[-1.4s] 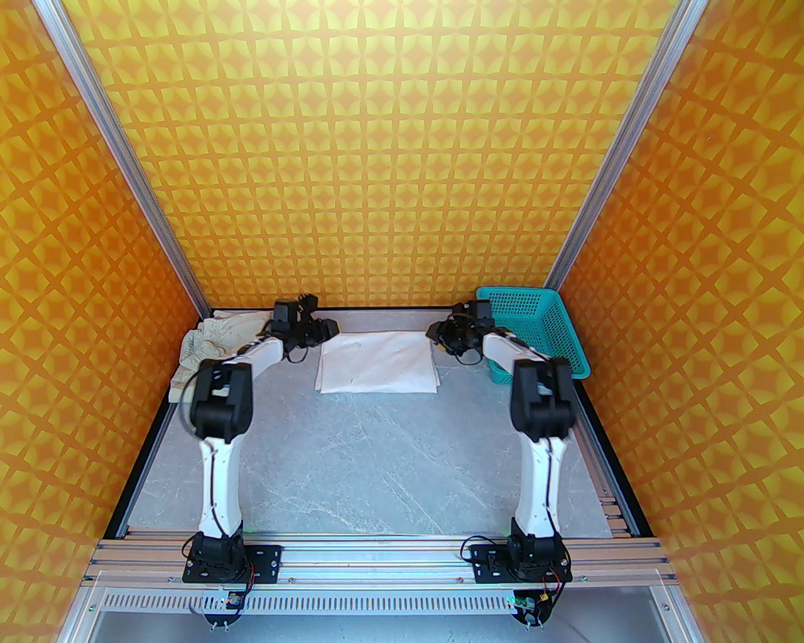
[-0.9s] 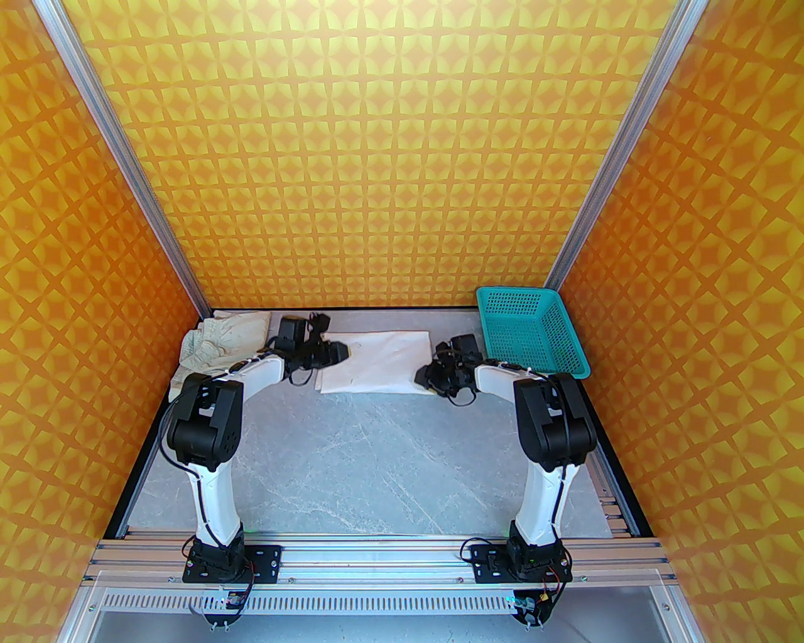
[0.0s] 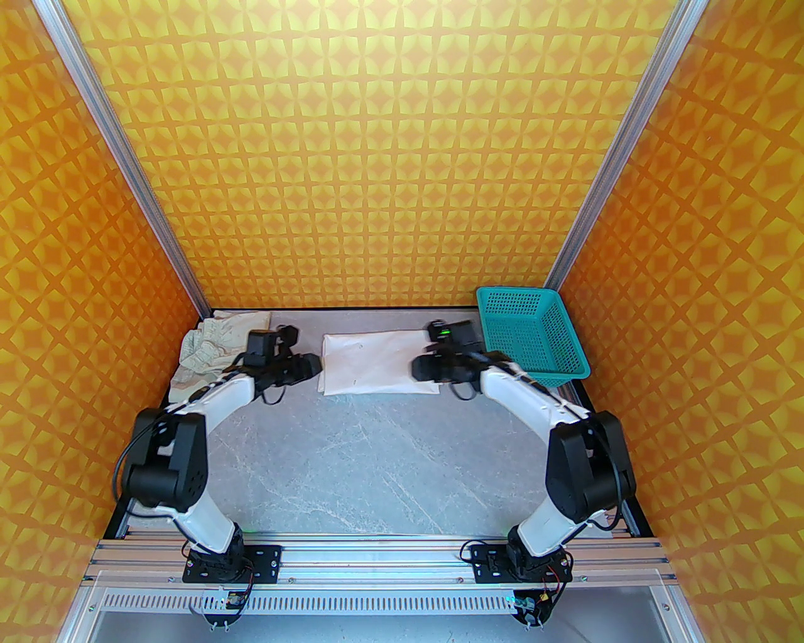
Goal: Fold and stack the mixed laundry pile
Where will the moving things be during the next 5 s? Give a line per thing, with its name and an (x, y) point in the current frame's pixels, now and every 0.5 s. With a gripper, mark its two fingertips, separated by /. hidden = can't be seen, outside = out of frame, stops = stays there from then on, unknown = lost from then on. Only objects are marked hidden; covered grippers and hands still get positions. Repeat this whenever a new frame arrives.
folded white cloth: (379, 363) (379, 363) (379, 363) (379, 363) (378, 364) (377, 365) (376, 367) (374, 366) (359, 366) (322, 354) (279, 339)
left gripper: (315, 374)/(314, 362) (291, 386)/(288, 374) (284, 393)/(288, 377) (279, 396)/(289, 377) (296, 391)/(300, 372) (312, 387)/(311, 368) (329, 383)/(322, 363) (332, 369)/(330, 364) (320, 361)/(319, 358) (288, 341)/(287, 338) (253, 318)/(253, 314)
right gripper: (417, 378)/(417, 363) (340, 413)/(344, 396) (322, 407)/(334, 399) (332, 399)/(342, 393) (332, 396)/(343, 393) (333, 392)/(343, 394) (334, 388)/(344, 394) (346, 401)/(355, 396) (380, 411)/(378, 397) (398, 408)/(395, 392) (411, 402)/(410, 386)

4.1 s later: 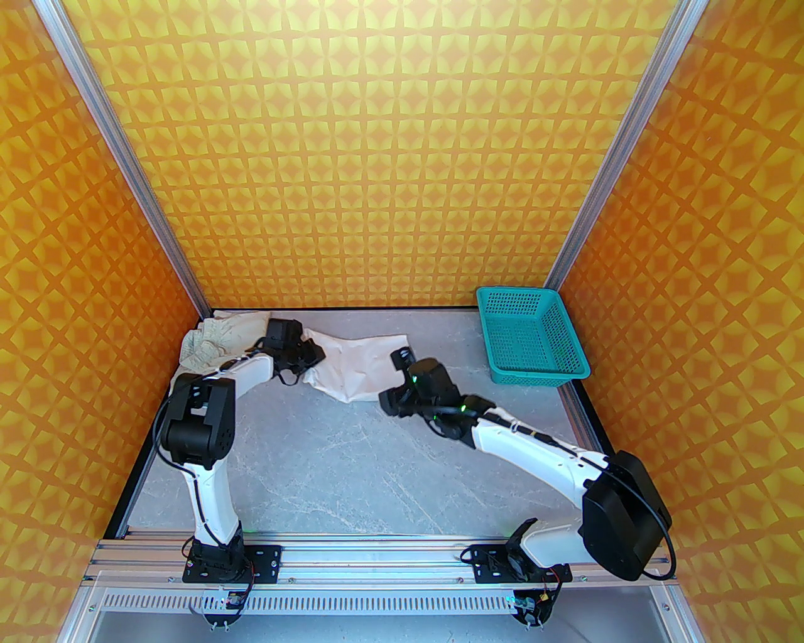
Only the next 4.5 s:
folded white cloth: (356, 367) (313, 351) (271, 336) (254, 337) (242, 343) (231, 349) stops
left gripper: (317, 359)/(315, 357) (281, 336)/(280, 333) (246, 314)/(246, 310) (227, 315)/(227, 311) (213, 323)/(213, 319) (199, 332)/(199, 327) (223, 332)/(223, 321) (252, 346)/(252, 331) (288, 407)/(288, 393) (269, 413)/(266, 399)
right gripper: (388, 413)/(383, 397) (401, 407)/(398, 391) (413, 401)/(413, 384) (413, 396)/(413, 380) (410, 392)/(410, 377) (407, 388)/(407, 373) (422, 390)/(422, 374) (442, 394)/(451, 382) (470, 399)/(519, 401) (468, 386)/(520, 390)

